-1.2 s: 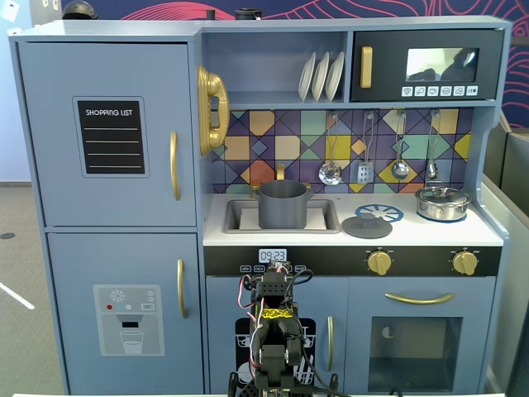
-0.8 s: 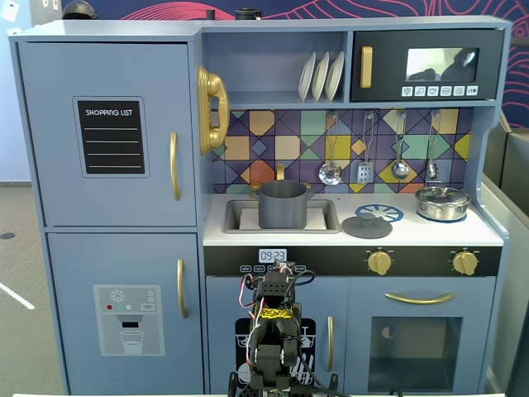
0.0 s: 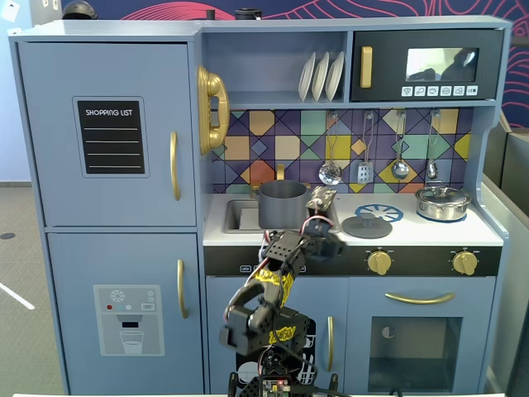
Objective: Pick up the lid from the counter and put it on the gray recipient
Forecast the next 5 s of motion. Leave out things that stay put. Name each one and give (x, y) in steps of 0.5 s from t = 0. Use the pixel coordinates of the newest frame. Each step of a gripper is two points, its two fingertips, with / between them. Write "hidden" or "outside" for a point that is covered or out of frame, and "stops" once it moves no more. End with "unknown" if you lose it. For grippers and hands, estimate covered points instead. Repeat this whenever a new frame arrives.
gray pot lid: (367, 226) (367, 226) (367, 226) (367, 226) (368, 226) (369, 227) (365, 213) (359, 196) (317, 172) (305, 176) (294, 180)
black robot gripper: (345, 246)/(336, 246) (368, 222)/(349, 223) (377, 223)/(356, 221) (379, 222)/(360, 221) (380, 220)/(363, 220) (381, 218)/(366, 218) (373, 204)/(362, 204) (364, 187)/(355, 187) (320, 164)/(311, 164) (309, 168)/(300, 168) (298, 171)/(289, 171)

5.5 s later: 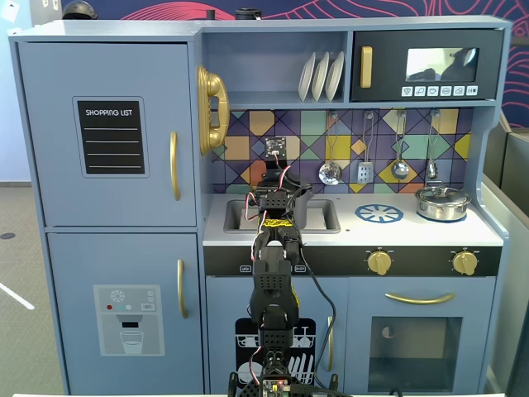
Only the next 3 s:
black robot gripper: (287, 175)/(278, 175) (289, 179)/(279, 179) (296, 179)/(278, 179) (298, 180)/(275, 184) (284, 233)/(273, 235) (280, 288)/(273, 288) (281, 301)/(274, 301)

